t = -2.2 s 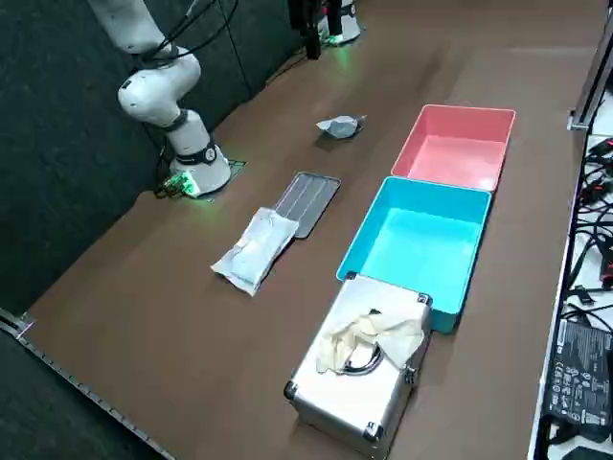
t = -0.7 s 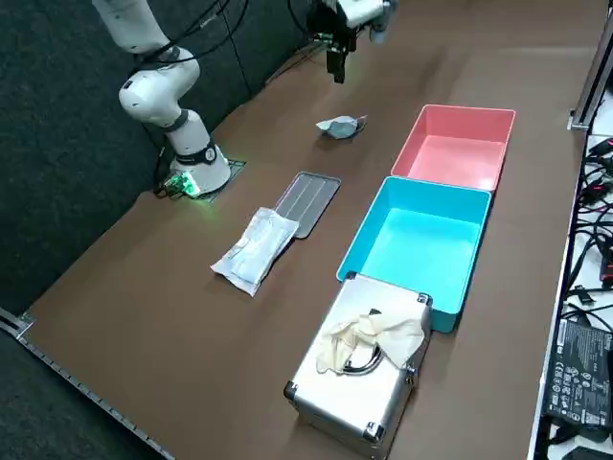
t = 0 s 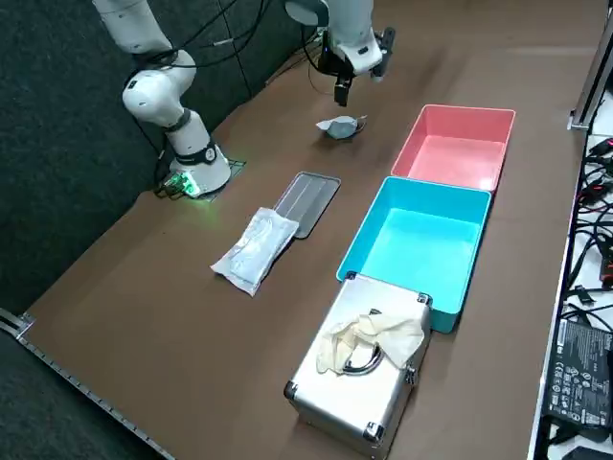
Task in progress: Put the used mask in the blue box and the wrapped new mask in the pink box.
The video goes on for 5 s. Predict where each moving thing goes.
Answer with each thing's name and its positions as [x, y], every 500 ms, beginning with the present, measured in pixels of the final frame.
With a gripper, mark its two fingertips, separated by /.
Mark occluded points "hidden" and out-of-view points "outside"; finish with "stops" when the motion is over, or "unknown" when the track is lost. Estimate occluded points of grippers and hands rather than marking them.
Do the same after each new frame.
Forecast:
crumpled light blue face mask: [341, 126] [341, 126] [341, 126] [341, 126] [341, 126] [341, 126] [349, 122] [358, 116] [386, 114] [419, 113] [419, 168]
black two-finger gripper: [343, 105]/[338, 100] [332, 119]/[334, 111] [333, 129]/[337, 119] [336, 137]/[341, 126] [336, 137]/[340, 128] [335, 136]/[338, 131] [340, 131]/[343, 126] [347, 125]/[350, 120] [367, 123]/[370, 118] [390, 123]/[393, 118] [390, 178]/[384, 172]

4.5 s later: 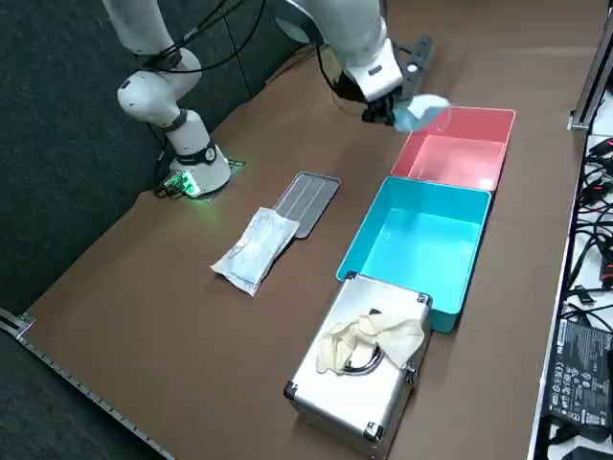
crumpled light blue face mask: [419, 113] [419, 168] [419, 222] [418, 245] [415, 252] [414, 257] stops
black two-finger gripper: [390, 123]/[393, 118] [390, 178]/[384, 172] [391, 233]/[376, 226] [378, 236]/[363, 229] [359, 213]/[348, 205] [337, 199]/[331, 190] [309, 201]/[310, 192] [285, 206]/[290, 197] [268, 219]/[274, 209] [263, 226]/[268, 217] [264, 230]/[268, 223]

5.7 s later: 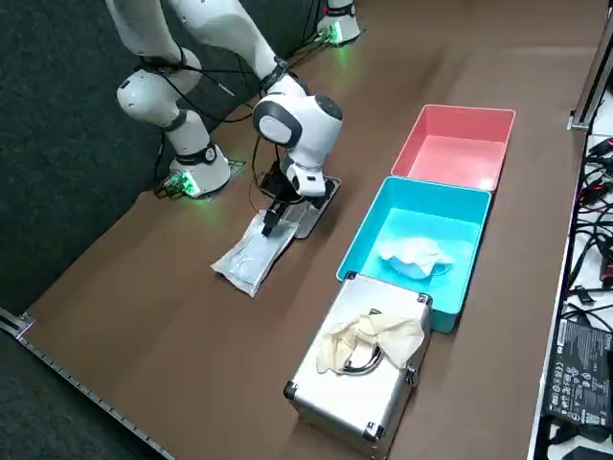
mask in clear plastic wrapper: [256, 251] [273, 209] [289, 166] [344, 141] [405, 128] [442, 126] [437, 147] [436, 156] [437, 160] [438, 162] [439, 165]
black two-finger gripper: [265, 236]/[267, 231] [279, 185]/[281, 181] [292, 135]/[295, 131] [343, 109]/[346, 105] [402, 99]/[405, 95] [438, 98]/[442, 94] [432, 125]/[437, 121] [430, 135]/[435, 131] [428, 125]/[439, 117] [426, 111]/[443, 98] [424, 97]/[447, 79]

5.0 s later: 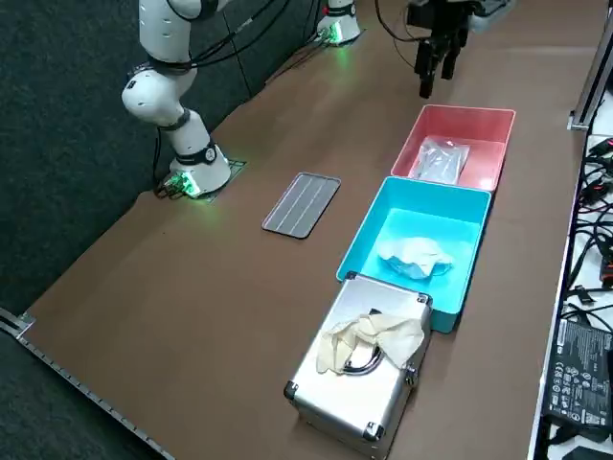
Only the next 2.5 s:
black two-finger gripper: [424, 97]/[447, 79] [403, 87]/[425, 67] [382, 78]/[403, 56] [361, 68]/[380, 45] [327, 63]/[349, 42] [305, 60]/[328, 39]

